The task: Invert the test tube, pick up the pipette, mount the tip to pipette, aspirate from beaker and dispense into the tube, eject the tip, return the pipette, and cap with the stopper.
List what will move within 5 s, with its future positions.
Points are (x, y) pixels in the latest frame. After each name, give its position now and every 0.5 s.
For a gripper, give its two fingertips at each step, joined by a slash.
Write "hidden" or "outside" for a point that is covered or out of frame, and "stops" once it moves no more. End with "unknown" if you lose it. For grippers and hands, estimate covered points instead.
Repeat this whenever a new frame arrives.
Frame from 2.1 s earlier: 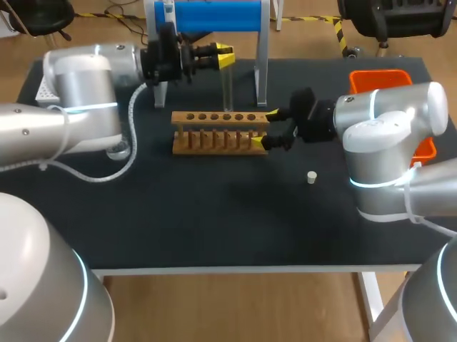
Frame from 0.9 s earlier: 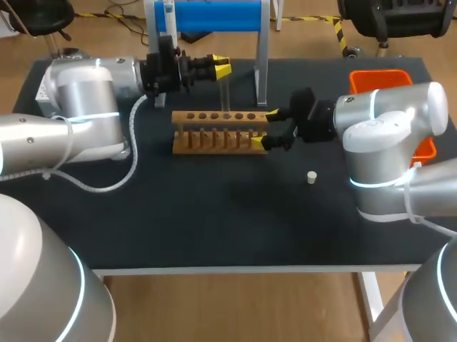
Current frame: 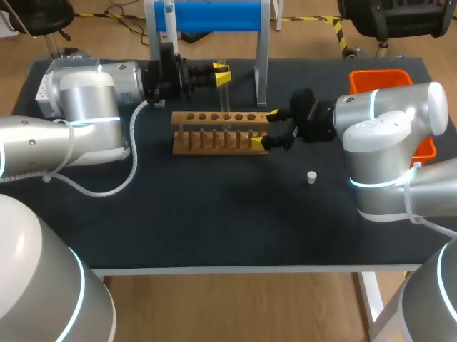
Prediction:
clear glass test tube: (224, 94) (225, 96) (225, 98) (225, 99) (225, 101) (224, 103) stops
robot's left gripper: (229, 69)/(230, 73) (231, 73)/(232, 77) (231, 77)/(232, 81) (231, 78)/(232, 82) (231, 79)/(232, 84) (229, 82)/(230, 86) (230, 84)/(231, 88) (228, 78)/(232, 96) (225, 75)/(230, 96) (187, 73)/(195, 94) (154, 84)/(168, 105)

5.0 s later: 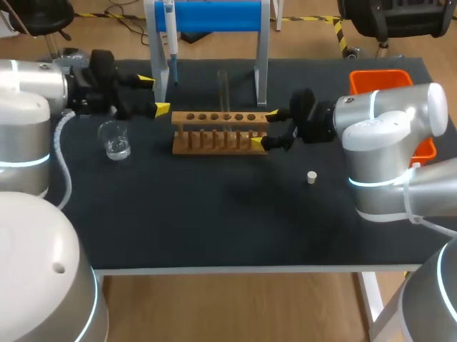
robot's left gripper: (154, 84)/(168, 105) (149, 85)/(164, 106) (67, 86)/(94, 97) (47, 84)/(79, 89) (42, 90)/(74, 93) (26, 83)/(58, 86) (41, 74)/(64, 77) (45, 74)/(67, 76) (55, 76)/(68, 77) (58, 78)/(71, 78) (61, 77)/(74, 78)

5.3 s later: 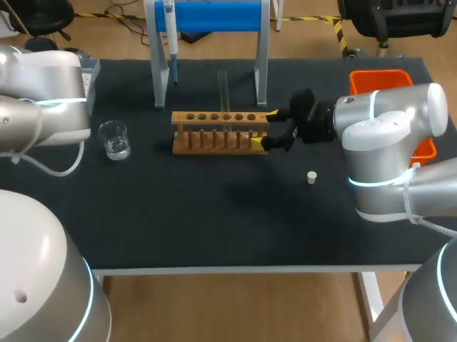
robot's left gripper: (62, 77)/(74, 77) (63, 76)/(74, 77) (64, 77)/(73, 77) (65, 77)/(72, 77) (65, 78)/(72, 78) (67, 78)/(69, 78) (66, 76)/(68, 76) (59, 65)/(62, 65) (64, 50)/(67, 51) (75, 53)/(77, 54) (75, 52)/(77, 52)

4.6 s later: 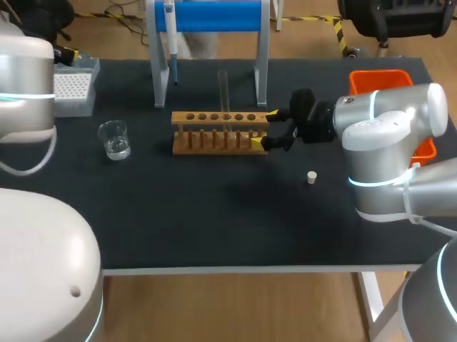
translucent blue pipette tip: (77, 62) (85, 61) (142, 69) (172, 79) (191, 86) stops
robot's left gripper: (73, 53)/(75, 53) (85, 50)/(87, 51) (145, 61)/(146, 62) (183, 75)/(183, 76) (193, 74)/(193, 76) stops
robot's right gripper: (251, 141)/(263, 120) (251, 141)/(263, 120) (251, 141)/(263, 120) (251, 141)/(263, 120) (251, 141)/(263, 120) (251, 141)/(263, 120) (252, 131)/(265, 111) (260, 143)/(264, 118) (259, 134)/(255, 105) (228, 120)/(222, 93) (211, 113)/(206, 87)

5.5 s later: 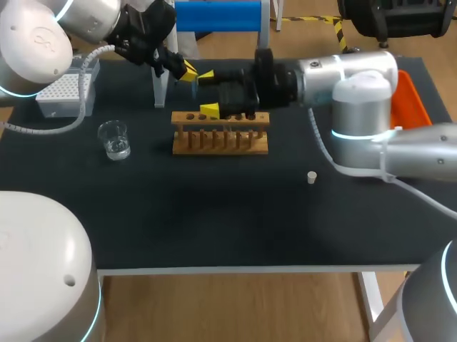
translucent blue pipette tip: (193, 86) (193, 86) (193, 86) (193, 86) (193, 86) (203, 87) (218, 87) (233, 88) (280, 99) (324, 115) (339, 126)
robot's left gripper: (195, 74)/(195, 76) (195, 74)/(195, 76) (195, 75)/(196, 77) (194, 74)/(195, 75) (194, 74)/(195, 76) (194, 74)/(195, 75) (194, 72)/(196, 78) (191, 63)/(199, 87) stops
robot's right gripper: (197, 108)/(194, 83) (189, 102)/(187, 81) (187, 92)/(187, 86) (185, 99)/(185, 77) (182, 93)/(182, 77) (183, 86)/(183, 84) (185, 86)/(185, 85) (217, 89)/(217, 88) (277, 99)/(277, 97) (316, 119)/(315, 117) (330, 132)/(330, 130)

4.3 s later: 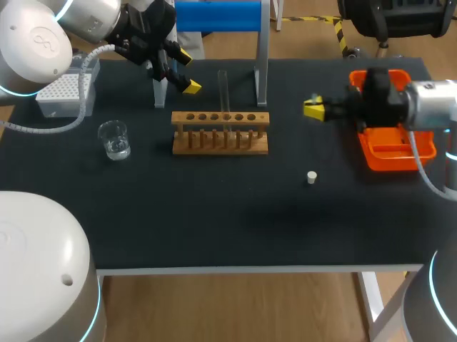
translucent blue pipette tip: (313, 108) (336, 123) (343, 130) stops
robot's left gripper: (191, 63)/(199, 87) (191, 63)/(199, 87) (191, 63)/(199, 87) (176, 58)/(187, 81) (127, 54)/(150, 67) (119, 52)/(151, 56) (126, 49)/(160, 51) (135, 53)/(170, 53) (139, 42)/(174, 43) (142, 35)/(177, 35) (147, 26)/(181, 28)
robot's right gripper: (303, 110)/(303, 108) (327, 127)/(327, 126) (332, 132)/(331, 130) stops

